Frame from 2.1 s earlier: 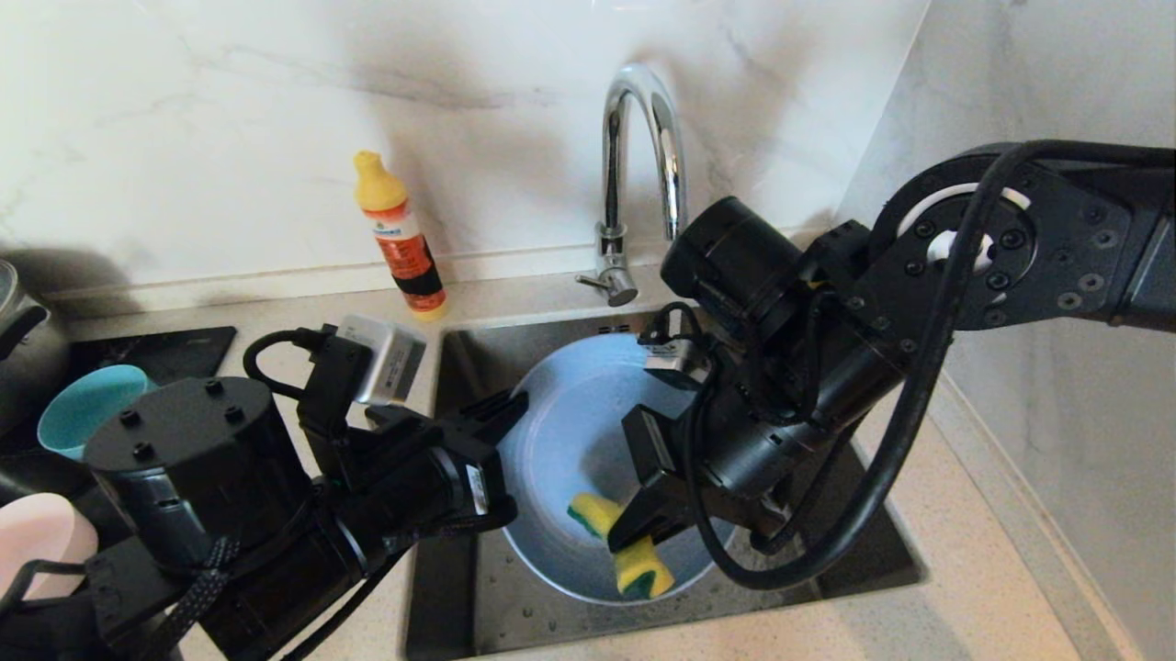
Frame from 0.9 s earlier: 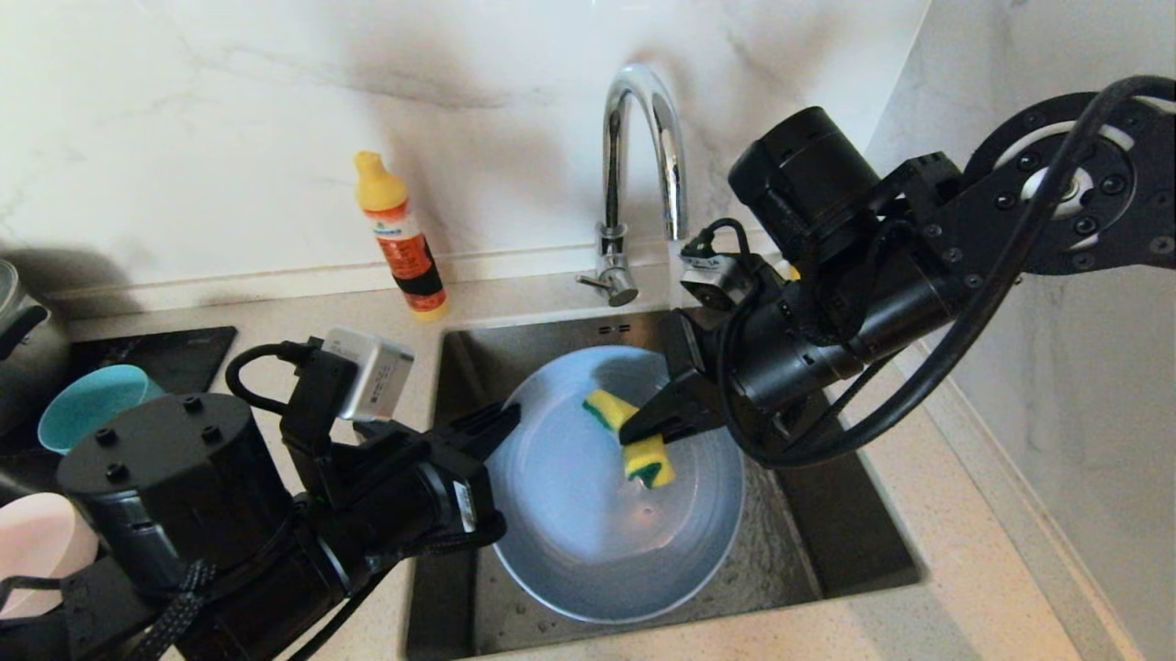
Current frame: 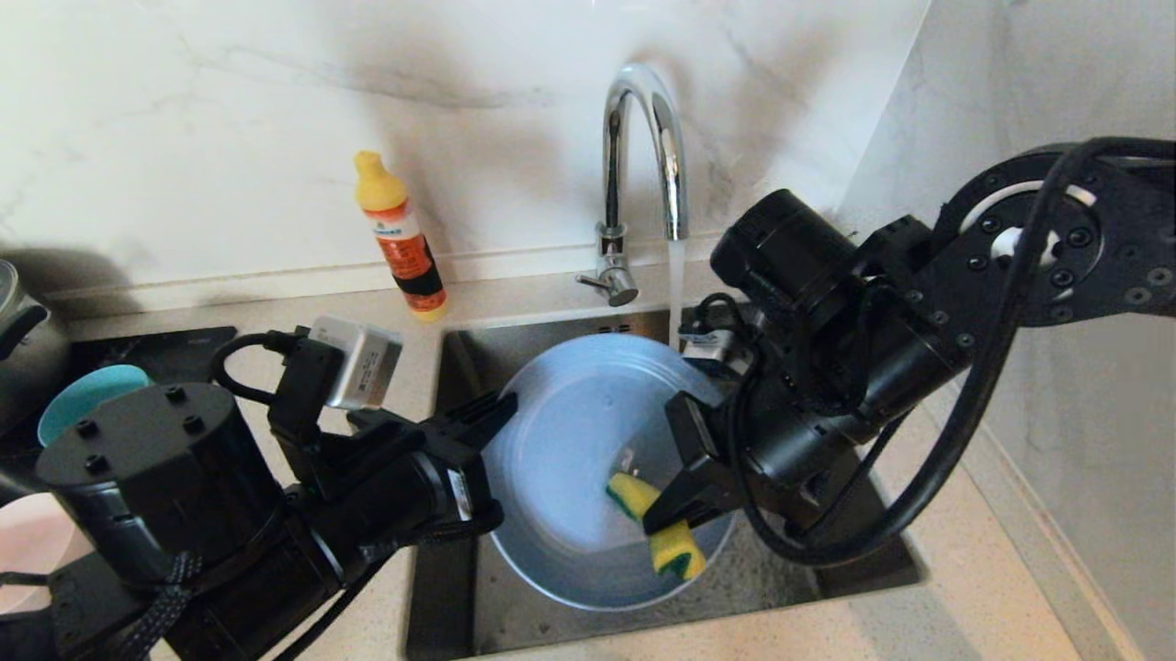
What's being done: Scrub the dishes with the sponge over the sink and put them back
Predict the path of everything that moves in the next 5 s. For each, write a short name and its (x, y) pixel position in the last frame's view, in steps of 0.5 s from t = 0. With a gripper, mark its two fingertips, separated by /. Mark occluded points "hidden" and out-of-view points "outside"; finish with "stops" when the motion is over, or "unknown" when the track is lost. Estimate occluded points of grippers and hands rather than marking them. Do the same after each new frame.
blue plate: (610, 474) (615, 474) (612, 444) (529, 579) (555, 564) stops
yellow and green sponge: (658, 525) (604, 530) (608, 469) (671, 411) (711, 408) (790, 411) (862, 403) (928, 399) (961, 418) (988, 436) (1008, 447)
robot's left gripper: (507, 399)/(508, 399) (508, 403)/(509, 404) (505, 407)/(507, 407) (504, 414)/(505, 415) (502, 425)/(503, 425) (489, 440)/(490, 440) (490, 451)/(491, 452) (497, 476)/(498, 476) (483, 466)/(485, 466) (489, 474)/(490, 474) (498, 474)/(499, 474)
robot's right gripper: (653, 524)/(655, 524) (593, 527)/(595, 528) (609, 458)/(611, 459) (669, 407)/(670, 408) (709, 404)/(710, 405) (788, 410)/(790, 411) (858, 399)/(859, 401) (918, 398)/(920, 399) (961, 414)/(962, 416) (970, 438)/(970, 440) (999, 443)/(1000, 446)

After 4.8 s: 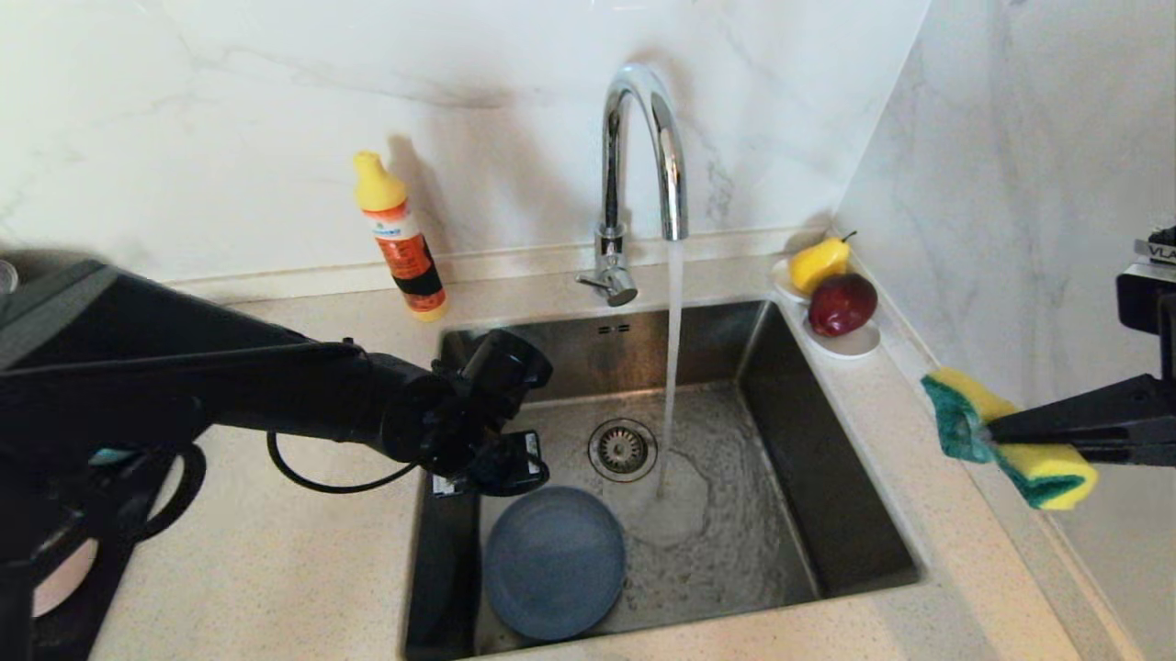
yellow and green sponge: (1007, 441) (1010, 457) (1006, 469) (1001, 478) (996, 484) (991, 489) (988, 492) (991, 490) (996, 487) stops
robot's left gripper: (500, 475)/(501, 475) (507, 478)/(508, 478) (522, 478)/(523, 478) (526, 477)/(527, 477) (526, 473)/(527, 473) (523, 473)/(524, 472) (516, 471)/(516, 471) (501, 461)/(538, 456) (495, 451)/(551, 445) (493, 449)/(556, 444) (495, 462)/(560, 457)
robot's right gripper: (993, 433)/(993, 435) (1001, 453)/(1002, 455) (987, 464)/(988, 466) (988, 470)/(988, 473) (983, 482)/(984, 484) (981, 488)/(981, 490) (973, 485)/(974, 487) (979, 485)/(980, 487) stops

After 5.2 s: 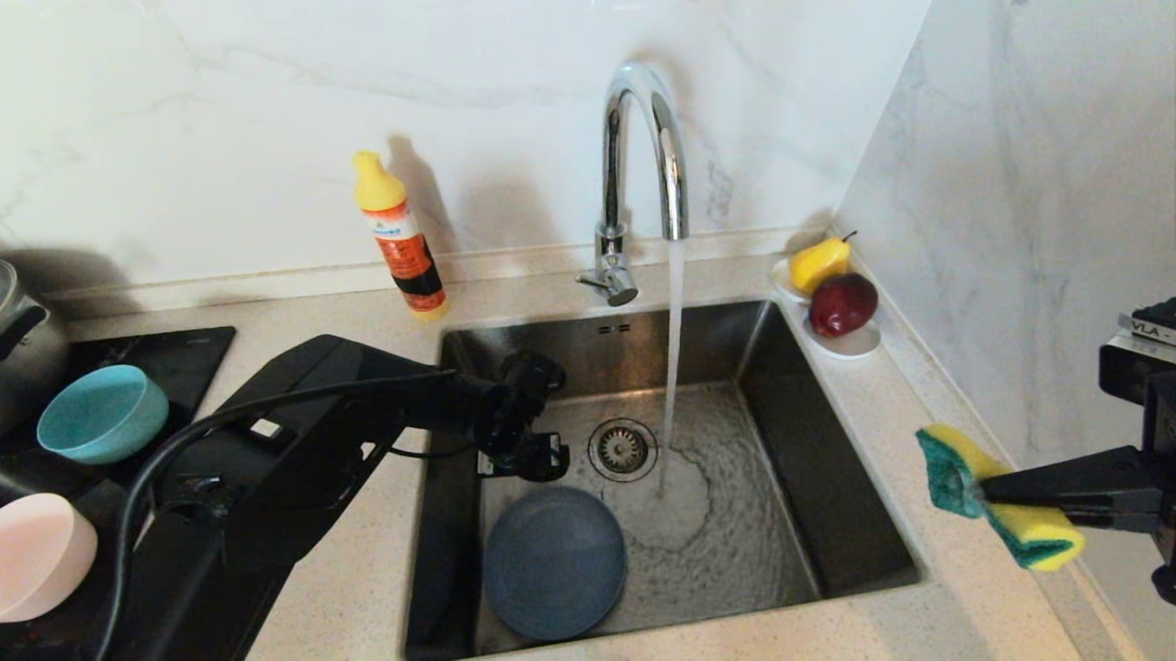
robot's left gripper: (494, 469)/(559, 465) (492, 482)/(557, 480) (491, 488)/(558, 487) (493, 491)/(559, 490) (494, 495)/(560, 495) (497, 494)/(562, 496) (496, 497)/(560, 501) (495, 496)/(559, 504) (498, 491)/(559, 502) (503, 493)/(565, 506) (517, 498)/(579, 514)

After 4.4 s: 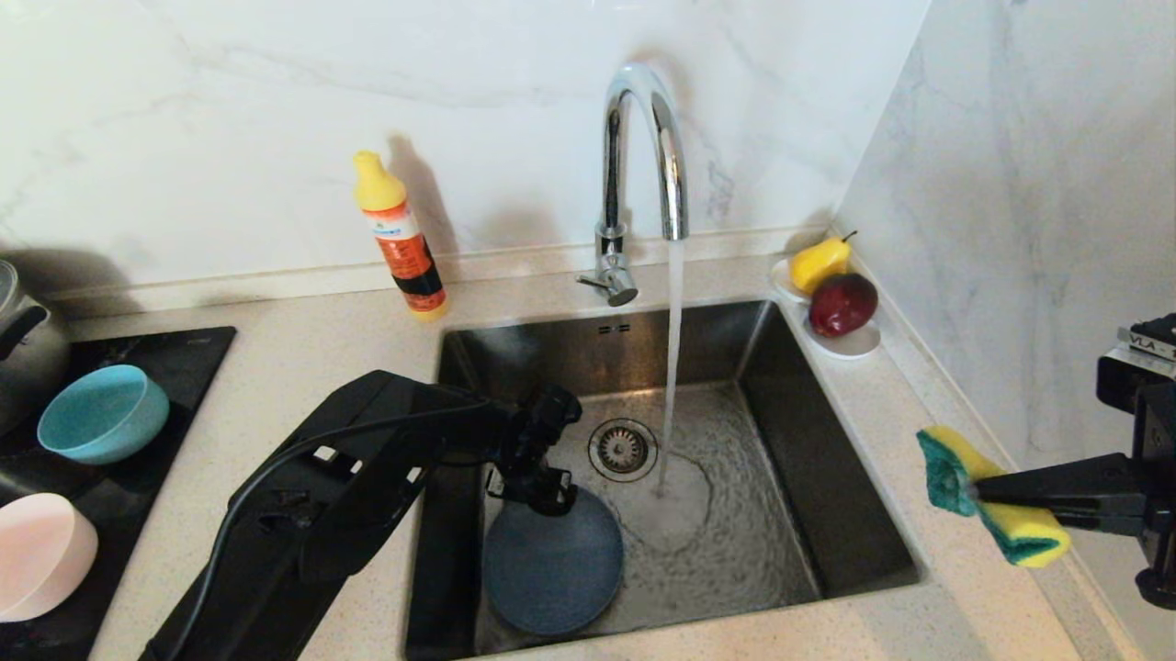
robot's left gripper: (502, 492)/(564, 505) (513, 497)/(574, 513) (530, 494)/(592, 510) (535, 485)/(598, 497) (523, 498)/(586, 512) (506, 502)/(568, 521) (495, 500)/(556, 523) (492, 495)/(550, 523) (492, 491)/(549, 522) (500, 481)/(556, 509) (520, 476)/(577, 499)

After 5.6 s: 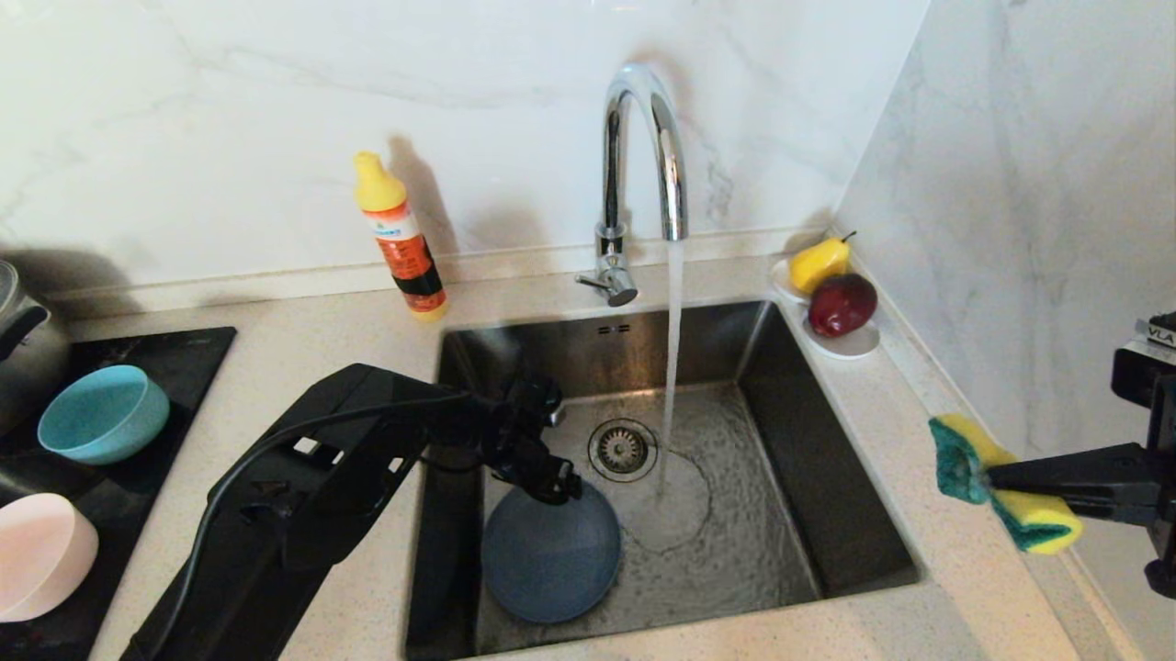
blue plate: (551, 549) (551, 549) (551, 549) (551, 549) (587, 526) (592, 523) (592, 523) (591, 518) (580, 497) (588, 454) (590, 432)
robot's left gripper: (519, 475)/(576, 493) (519, 475)/(574, 498) (516, 475)/(569, 500) (519, 479)/(561, 500) (535, 489)/(543, 493) (535, 489)/(542, 493) (535, 489)/(542, 493) (531, 494)/(535, 495) (520, 463)/(520, 464) (521, 431)/(522, 431) (521, 409)/(522, 409)

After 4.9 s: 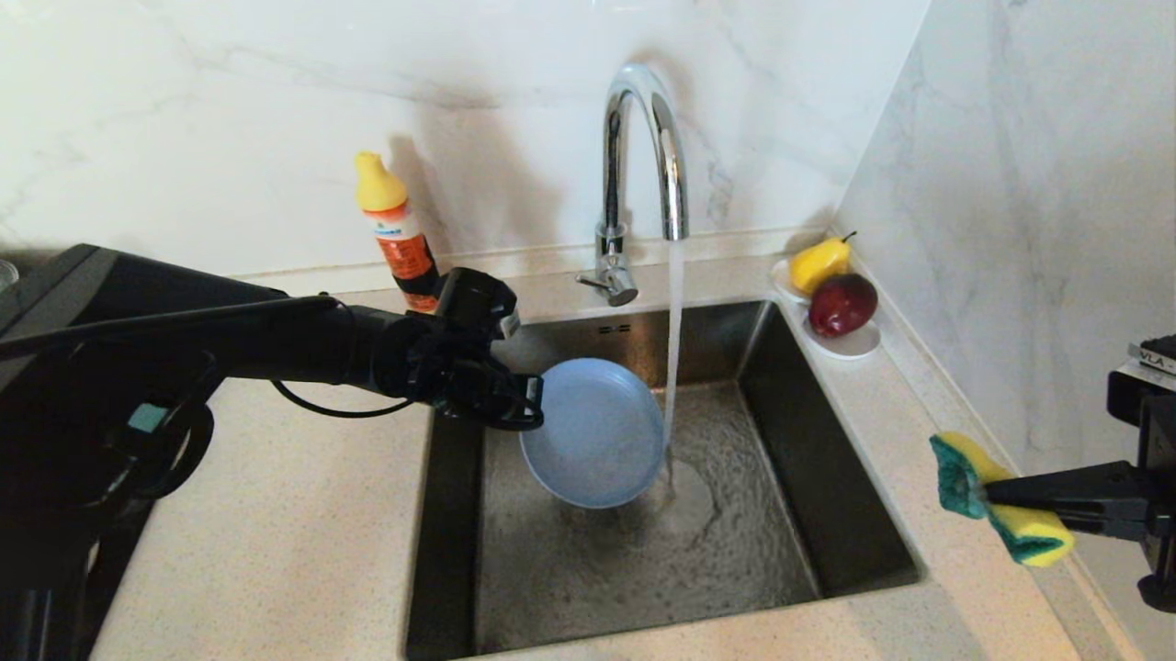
blue plate: (592, 433) (578, 420) (535, 387) (491, 376) (432, 400) (367, 442) (294, 472) (258, 492) (248, 512) stops
yellow and green sponge: (1001, 499) (1001, 501) (1003, 500) (999, 501) (990, 501) (983, 502) (977, 503) (971, 504) stops
robot's left gripper: (521, 410)/(522, 410) (510, 397)/(511, 397) (462, 364)/(463, 364) (424, 333)/(425, 333) (352, 379)/(353, 379) (264, 451)/(265, 451) (174, 495)/(176, 494) (127, 538)/(129, 537) (100, 519)/(164, 486) (174, 346)/(258, 331) (78, 300)/(206, 304)
robot's right gripper: (989, 494)/(990, 496) (990, 496)/(991, 498) (992, 494)/(993, 496) (991, 499)/(992, 501) (987, 494)/(987, 496) (979, 498)/(980, 499) (974, 495)/(974, 496) (968, 497)/(969, 499) (966, 498)/(966, 500) (964, 495)/(965, 497) (977, 490)/(977, 492)

